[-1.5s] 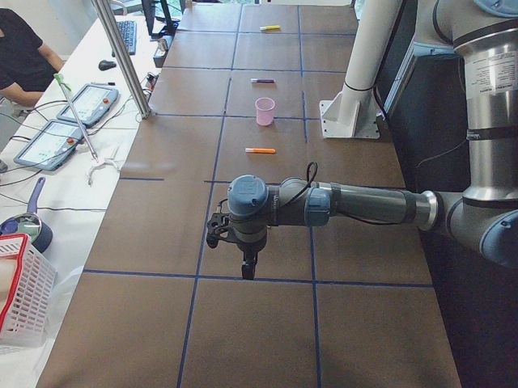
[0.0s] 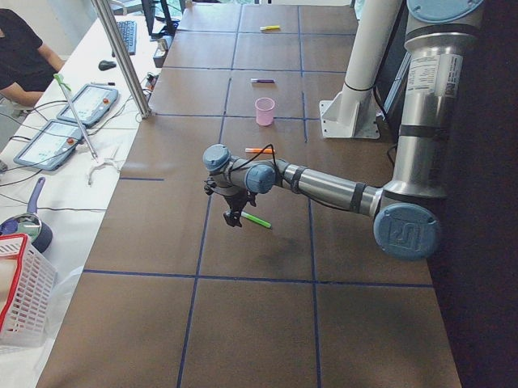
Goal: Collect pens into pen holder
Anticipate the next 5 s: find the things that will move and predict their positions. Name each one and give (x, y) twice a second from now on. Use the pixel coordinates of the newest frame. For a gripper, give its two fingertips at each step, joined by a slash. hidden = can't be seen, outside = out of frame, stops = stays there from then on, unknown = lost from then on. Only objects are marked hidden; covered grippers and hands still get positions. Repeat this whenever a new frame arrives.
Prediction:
green highlighter pen: (255, 219) (255, 219) (255, 219) (255, 219) (255, 219) (255, 219) (253, 210) (245, 168) (243, 127) (248, 106) (253, 93)
robot's left gripper: (242, 225)/(255, 207) (240, 221)/(254, 205) (241, 221)/(254, 206) (246, 222)/(257, 207) (249, 225)/(258, 212) (251, 224)/(258, 215) (254, 218)/(256, 215) (242, 171)/(244, 168) (239, 120)/(241, 118) (242, 97)/(243, 95) (253, 93)/(254, 91)

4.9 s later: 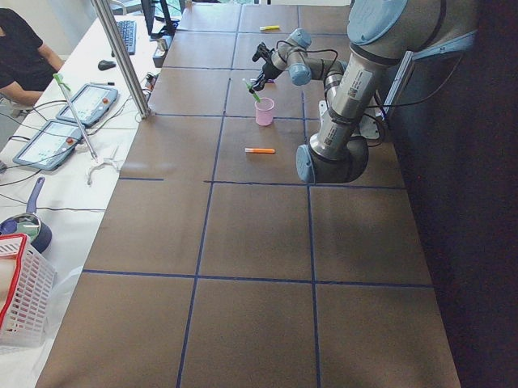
green highlighter pen: (252, 91) (258, 99) (264, 108) stops
yellow highlighter pen: (270, 28) (270, 28) (270, 28) (270, 28) (270, 28) (270, 28) (270, 28) (270, 28) (264, 27) (256, 25) (250, 40)
robot's left gripper: (251, 92)/(251, 90) (258, 95)/(259, 93) (258, 97)/(261, 88) (246, 106)/(251, 94) (239, 126)/(245, 113) (238, 130)/(244, 116) stops
robot's right gripper: (270, 6)/(270, 1) (270, 6)/(270, 1) (270, 6)/(270, 1) (261, 12)/(262, 7) (259, 21)/(258, 14) (269, 27)/(267, 21) (271, 31)/(270, 25) (271, 31)/(271, 30) (266, 30)/(266, 28) (256, 29)/(256, 28) (242, 43)/(241, 43)

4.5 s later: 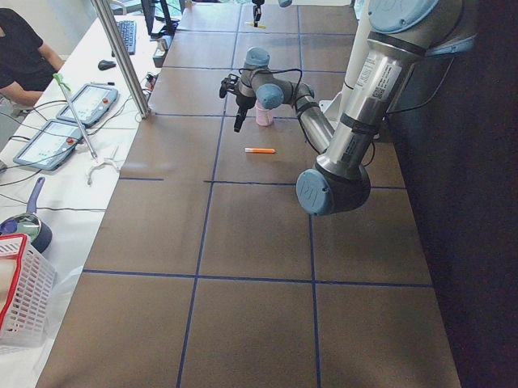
yellow highlighter pen: (256, 25) (249, 42) (243, 59) hidden hidden hidden hidden hidden hidden hidden hidden
robot's left gripper: (238, 132)/(243, 118) (238, 133)/(243, 118) (238, 134)/(243, 119) (238, 134)/(243, 120) (238, 136)/(243, 122) (239, 136)/(243, 122) (240, 140)/(245, 126) (253, 146)/(258, 133) (263, 152)/(266, 138) (259, 153)/(261, 139) (257, 156)/(259, 143)
robot's right gripper: (255, 30)/(255, 29) (240, 45)/(240, 44) (238, 64)/(238, 64) (249, 77)/(249, 77) (256, 90)/(256, 89) (257, 96)/(257, 95) (260, 95)/(260, 91) (257, 83)/(257, 79) (246, 68)/(247, 63) (245, 48)/(245, 44) (246, 41)/(246, 38)

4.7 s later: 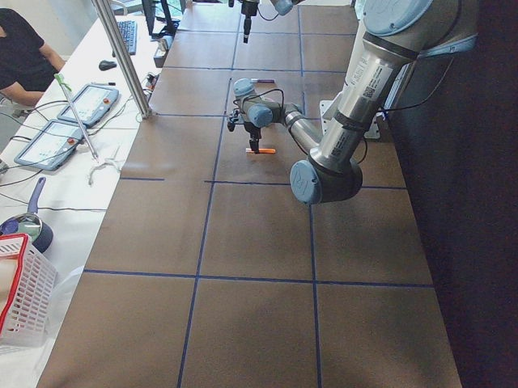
orange highlighter pen: (261, 150) (261, 150) (261, 149) (260, 142) (256, 121) (254, 104) (256, 98) (257, 95) (260, 103) (264, 112) (264, 112)
robot's left gripper: (258, 154)/(260, 141) (257, 156)/(260, 145) (258, 155)/(260, 148) (259, 150)/(260, 147) (253, 125)/(254, 122) (254, 103)/(255, 100) (255, 94)/(255, 92) (254, 96)/(255, 93) (256, 95)/(260, 82) (246, 104)/(250, 91) (243, 124)/(248, 111)
robot's right gripper: (246, 43)/(245, 40) (246, 41)/(246, 38) (246, 41)/(246, 38) (246, 41)/(246, 38) (244, 38)/(244, 35) (243, 37)/(243, 34) (242, 37)/(242, 33) (242, 37)/(242, 34) (244, 44)/(245, 40) (248, 61)/(250, 54) (260, 78)/(261, 68)

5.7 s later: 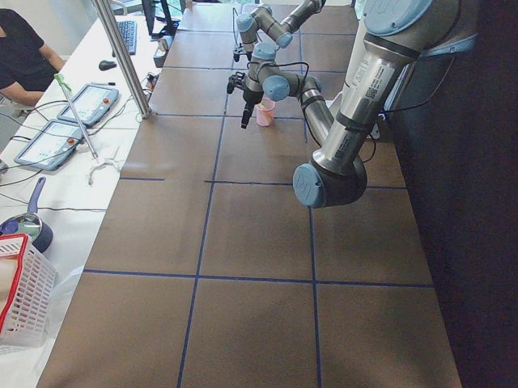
robot's right gripper: (260, 83)/(261, 74) (260, 84)/(261, 76) (260, 84)/(261, 78) (261, 85)/(261, 80) (261, 84)/(261, 82) (258, 80)/(258, 79) (256, 78)/(257, 77) (253, 80)/(253, 79) (260, 87)/(260, 85) stops

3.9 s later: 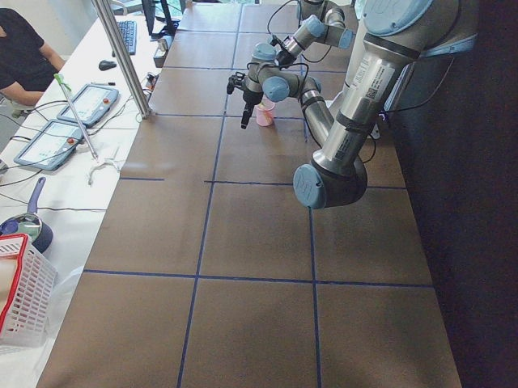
robot's left gripper: (244, 129)/(249, 115) (244, 129)/(249, 116) (244, 129)/(249, 116) (244, 129)/(249, 116) (240, 143)/(247, 131) (234, 175)/(245, 161) (225, 225)/(236, 203) (225, 261)/(236, 235) (221, 261)/(232, 234) (224, 262)/(234, 235) (230, 268)/(239, 241)
robot's right gripper: (259, 85)/(259, 84) (260, 89)/(260, 87) (262, 90)/(261, 88) (262, 90)/(261, 85) (251, 75)/(250, 71) (243, 52)/(241, 47) (247, 23)/(246, 19) (253, 7)/(252, 3) (260, 5)/outside (264, 5)/outside (264, 7)/(263, 1)

